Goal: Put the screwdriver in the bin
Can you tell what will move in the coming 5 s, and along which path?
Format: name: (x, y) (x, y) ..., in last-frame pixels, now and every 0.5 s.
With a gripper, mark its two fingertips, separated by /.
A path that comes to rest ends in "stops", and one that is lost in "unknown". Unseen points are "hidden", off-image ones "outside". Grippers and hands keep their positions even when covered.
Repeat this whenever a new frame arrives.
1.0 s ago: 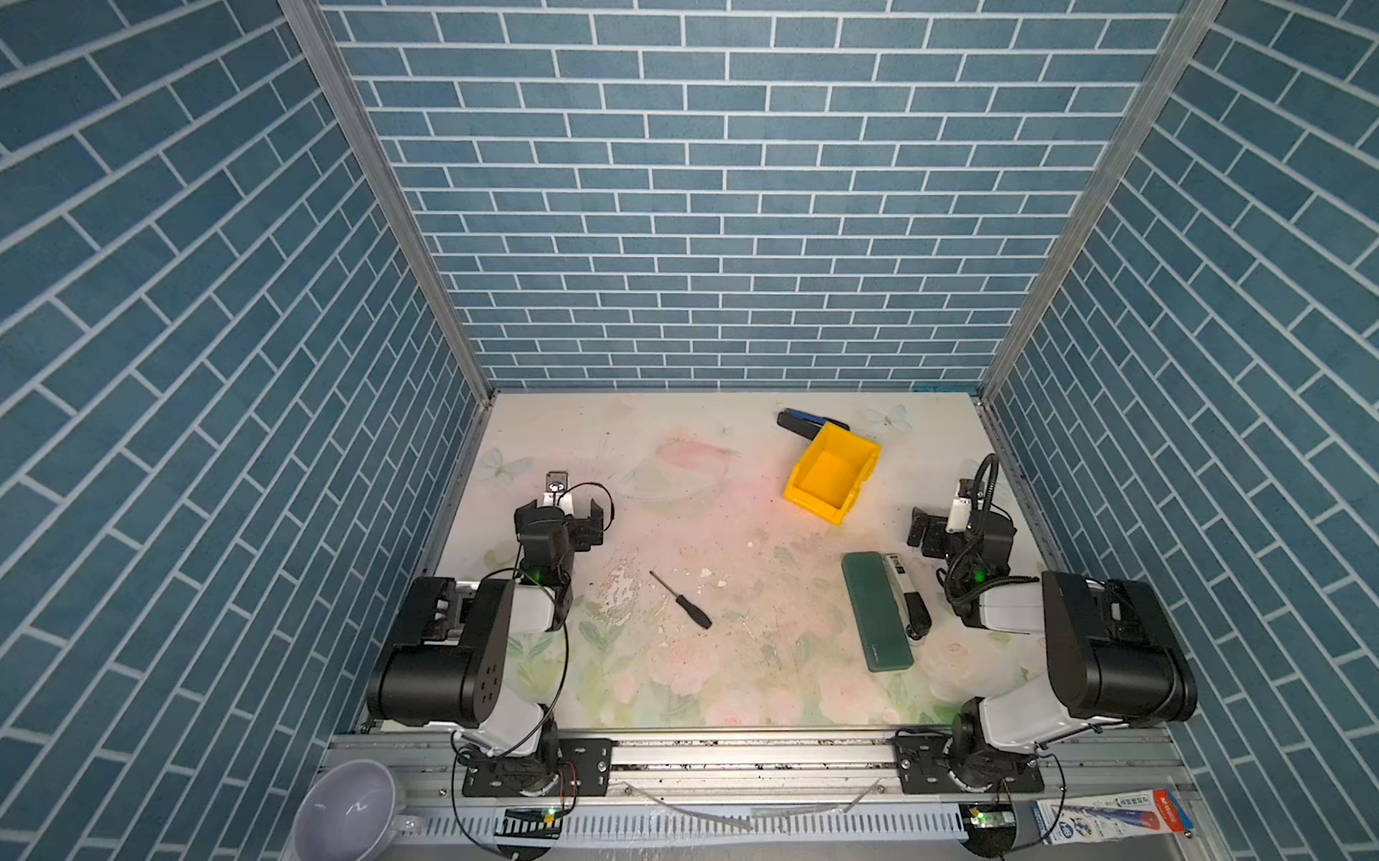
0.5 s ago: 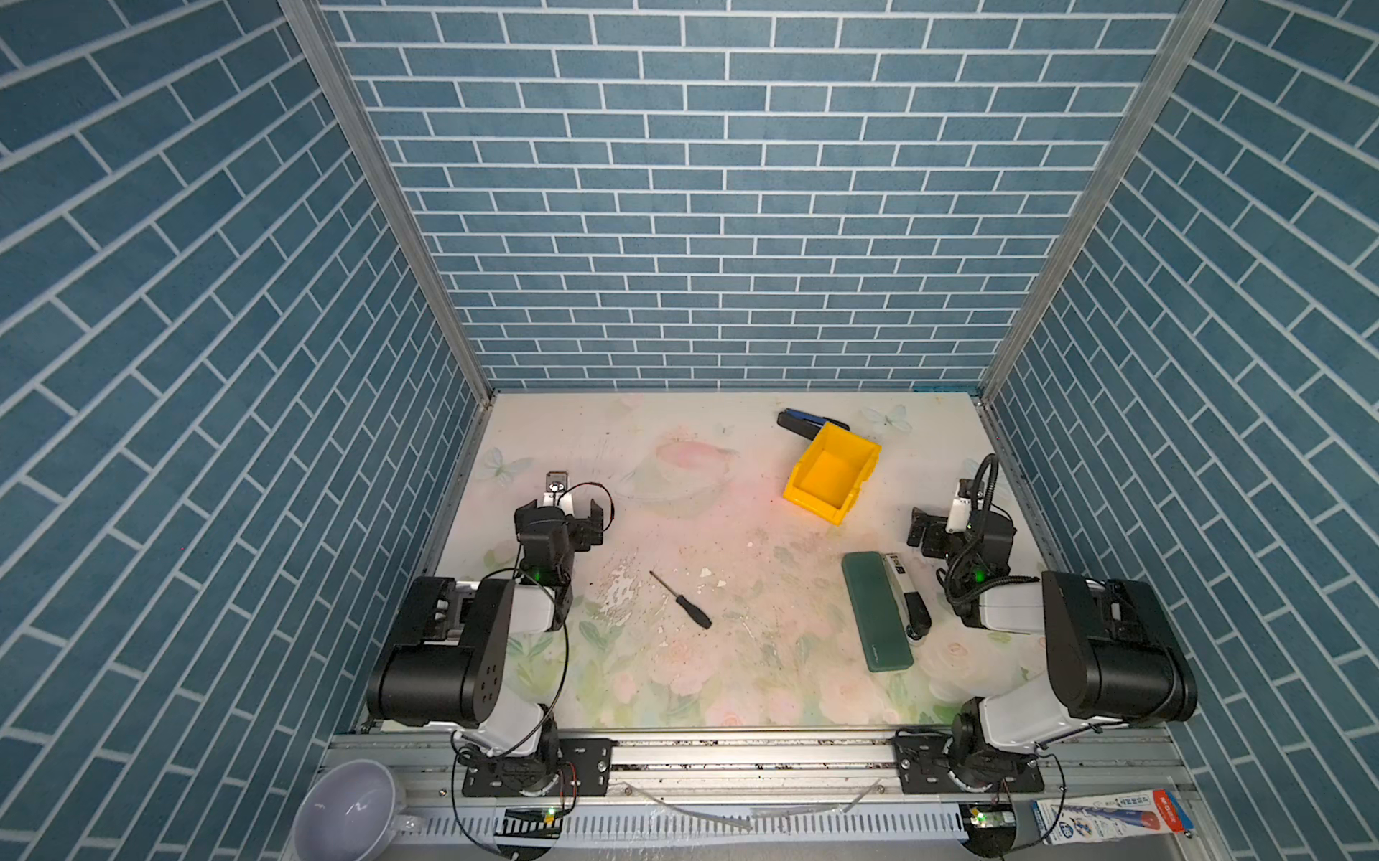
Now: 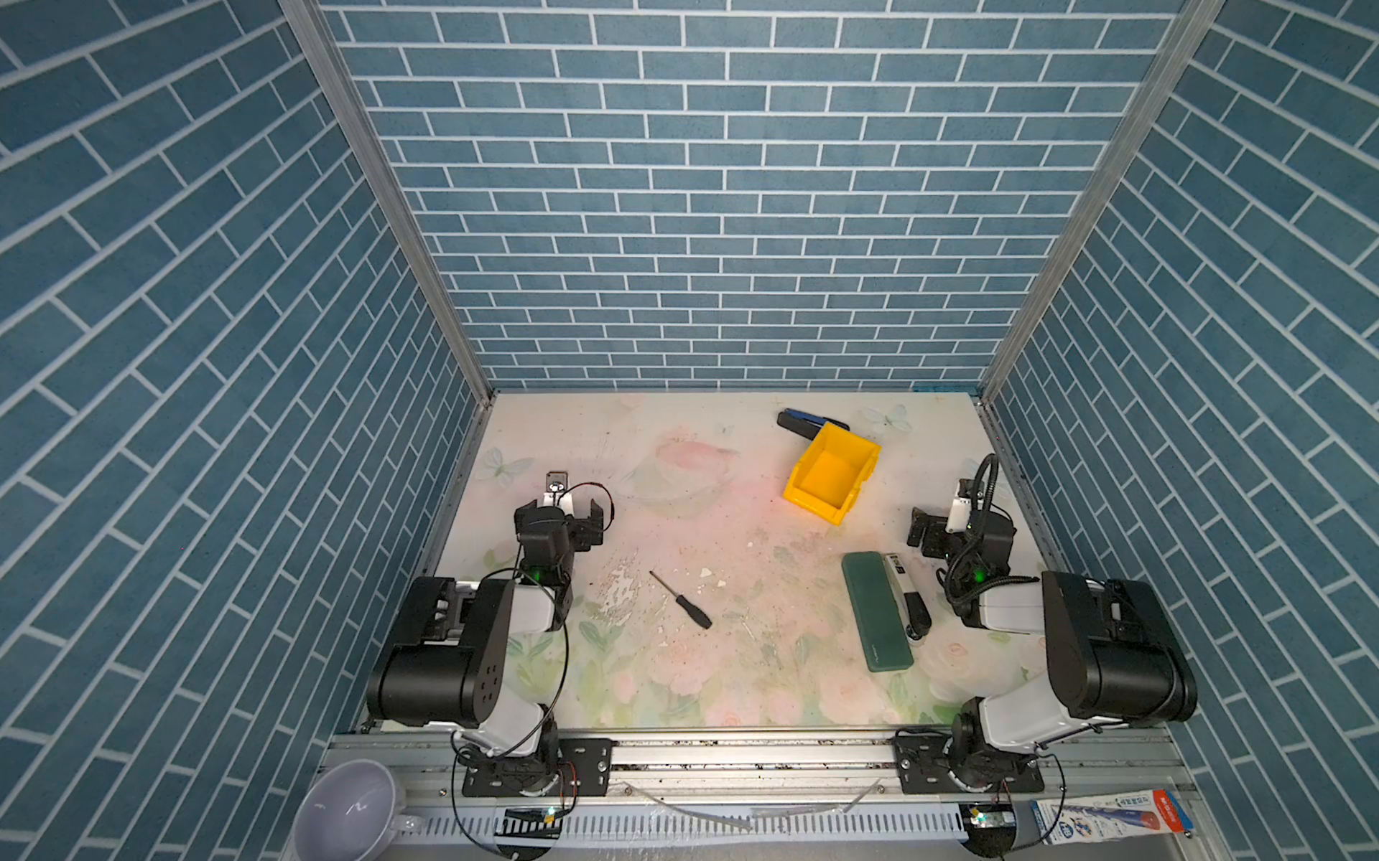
black-handled screwdriver: (681, 601) (681, 601) (681, 601) (681, 601) (681, 601) (681, 601) (679, 598) (687, 558) (723, 505) (769, 480) (773, 484)
left gripper: (532, 502)/(595, 499) (517, 482)/(584, 476) (575, 514)/(640, 512) (645, 566)/(696, 570) (655, 596)/(701, 572) (660, 601)/(698, 581) (670, 587)/(680, 583) (679, 546)/(689, 542) (718, 486)/(725, 485) (771, 452)/(771, 458) (776, 456)/(776, 461)
right gripper: (916, 508)/(976, 508) (924, 495)/(989, 499) (855, 512)/(916, 509) (779, 557)/(826, 541) (766, 572)/(815, 553) (769, 568)/(817, 551) (770, 564)/(817, 546) (772, 545)/(817, 527) (773, 510)/(804, 489) (771, 497)/(782, 480) (769, 493)/(776, 486)

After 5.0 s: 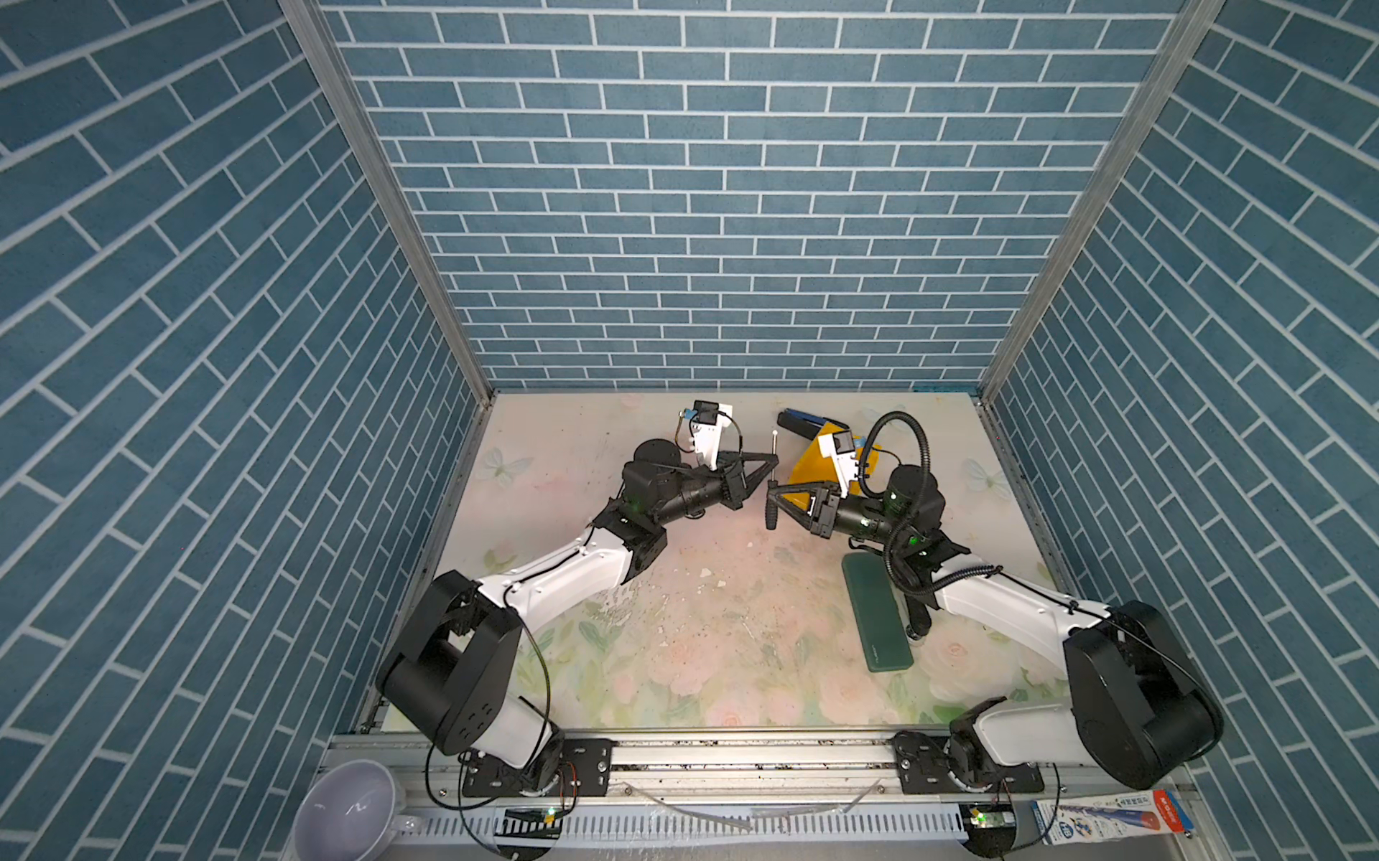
black-handled screwdriver: (773, 484) (778, 480) (827, 470) (847, 456) (840, 460) (836, 479) stops
left gripper: (776, 456)/(776, 461) (763, 446)/(784, 458) (727, 476)/(775, 486) (707, 469)/(773, 519) (709, 479)/(773, 531) (707, 484)/(772, 536) (686, 478)/(743, 520) (591, 482)/(652, 501) (535, 499)/(598, 501) stops
right gripper: (769, 493)/(776, 486) (773, 489)/(780, 482) (820, 477)/(827, 471) (841, 463)/(849, 458) (833, 464)/(842, 457) (828, 471)/(842, 448) (858, 456)/(890, 448) (902, 482)/(953, 485) (919, 498)/(976, 502) stops

